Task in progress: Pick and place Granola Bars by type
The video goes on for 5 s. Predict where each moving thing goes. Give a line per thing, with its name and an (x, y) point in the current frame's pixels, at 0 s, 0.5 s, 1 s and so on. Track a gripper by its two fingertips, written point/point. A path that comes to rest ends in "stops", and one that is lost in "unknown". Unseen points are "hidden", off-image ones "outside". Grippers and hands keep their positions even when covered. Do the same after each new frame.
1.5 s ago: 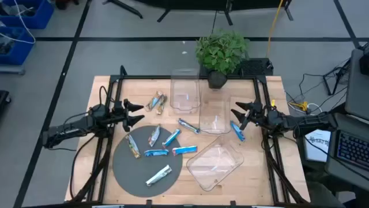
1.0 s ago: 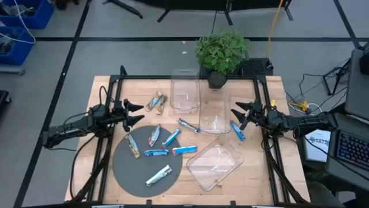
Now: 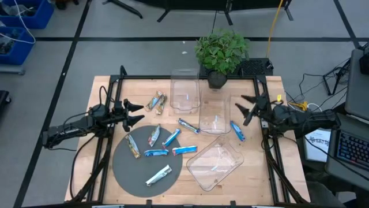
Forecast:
robot's right gripper: (237, 101)/(243, 94) (240, 87)/(249, 76) (235, 87)/(246, 77) (237, 103)/(250, 98) (242, 117)/(255, 113) (236, 121)/(249, 116) (236, 129)/(248, 125) (237, 131)/(248, 127) (236, 132)/(248, 128) (242, 130)/(253, 126) (239, 130)/(250, 126)

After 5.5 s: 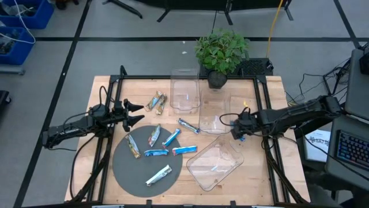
blue granola bar: (238, 131) (238, 131) (238, 131) (238, 131) (238, 131) (238, 131) (239, 127) (243, 117) (246, 100) (243, 91) (234, 98)
robot's right gripper: (237, 133)/(248, 129) (236, 135)/(247, 131) (235, 134)/(245, 131) (237, 135)/(244, 133) (241, 134)/(243, 134) (242, 134)/(242, 134) (244, 131)/(244, 131) (248, 120)/(248, 120) (250, 105)/(250, 105) (246, 96)/(246, 96) (236, 102)/(236, 102)

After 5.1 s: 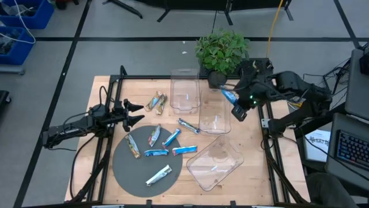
blue granola bar: (232, 99) (226, 110) (224, 122) (225, 136) (226, 144) (225, 150) hidden hidden hidden hidden hidden
robot's right gripper: (234, 104)/(234, 104) (229, 117)/(229, 117) (229, 131)/(229, 131) (232, 143)/(232, 143) (232, 150)/(232, 150) (231, 156)/(231, 156) (230, 157)/(231, 157) (229, 157)/(229, 157) (230, 156)/(230, 156) (229, 157)/(231, 155) (228, 158)/(233, 153)

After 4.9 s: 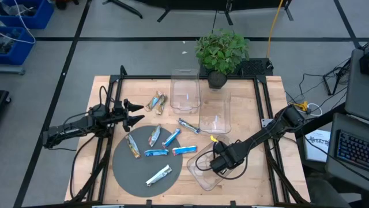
robot's right gripper: (228, 158)/(232, 154) (227, 159)/(233, 152) (220, 151)/(225, 144) (217, 136)/(216, 128) (224, 116)/(223, 105) (244, 100)/(246, 90) (256, 99)/(258, 89) (249, 107)/(250, 98) (245, 114)/(245, 105) (241, 115)/(242, 107) (235, 113)/(238, 107)

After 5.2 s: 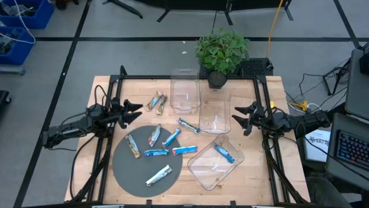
robot's left gripper: (143, 106)/(142, 113) (144, 109)/(142, 115) (144, 108)/(142, 115) (139, 101)/(136, 110) (126, 85)/(125, 95) (140, 80)/(142, 89) (146, 92)/(152, 98) (152, 113)/(161, 118) (159, 132)/(168, 139) (162, 136)/(171, 143) (165, 136)/(173, 144)

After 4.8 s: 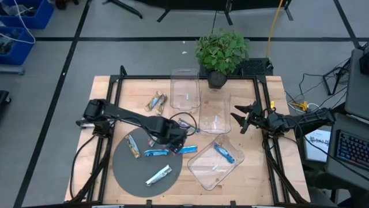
blue granola bar: hidden hidden hidden hidden hidden hidden hidden hidden (154, 107) (149, 97) (147, 87)
robot's left gripper: (164, 137)/(173, 145) (166, 134)/(175, 142) (165, 136)/(172, 144) (164, 138)/(170, 145) (166, 140)/(168, 142) (167, 141)/(167, 142) (165, 142)/(166, 142) (164, 135)/(164, 135) (154, 116)/(154, 117) (140, 96)/(140, 97) (143, 89)/(143, 89)

